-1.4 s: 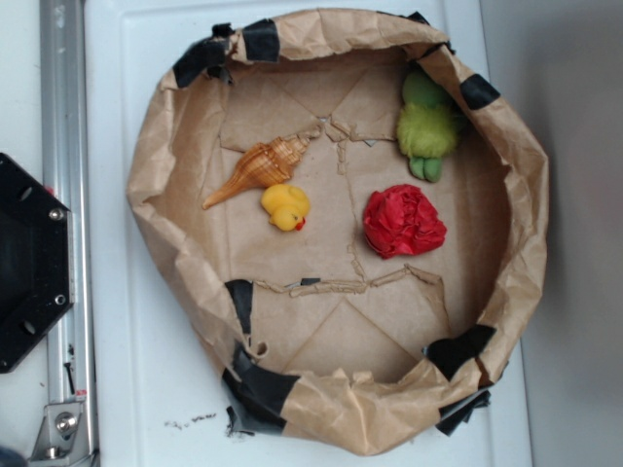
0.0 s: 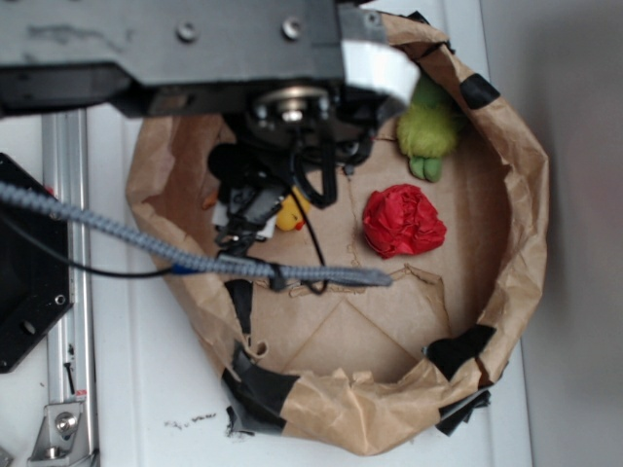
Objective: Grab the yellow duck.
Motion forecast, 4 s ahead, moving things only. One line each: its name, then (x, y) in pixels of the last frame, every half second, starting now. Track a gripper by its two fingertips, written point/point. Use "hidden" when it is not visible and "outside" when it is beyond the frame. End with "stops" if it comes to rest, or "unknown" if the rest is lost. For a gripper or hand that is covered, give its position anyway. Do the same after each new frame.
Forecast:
yellow rubber duck: (286, 207) (286, 207) (286, 207) (286, 207) (289, 208) (295, 211) (296, 212) (294, 211) (349, 216)
orange spiral seashell: (263, 166) (263, 166) (263, 166) (265, 164) (264, 164) (267, 169) (267, 175) stops
robot's right gripper: (289, 82)/(265, 186) (316, 113)/(282, 201) (322, 111)/(288, 195) (321, 103)/(288, 186) (336, 123)/(304, 202) (335, 188)/(300, 264) (327, 206)/(296, 272) (316, 209)/(292, 259) (381, 211)/(356, 282)

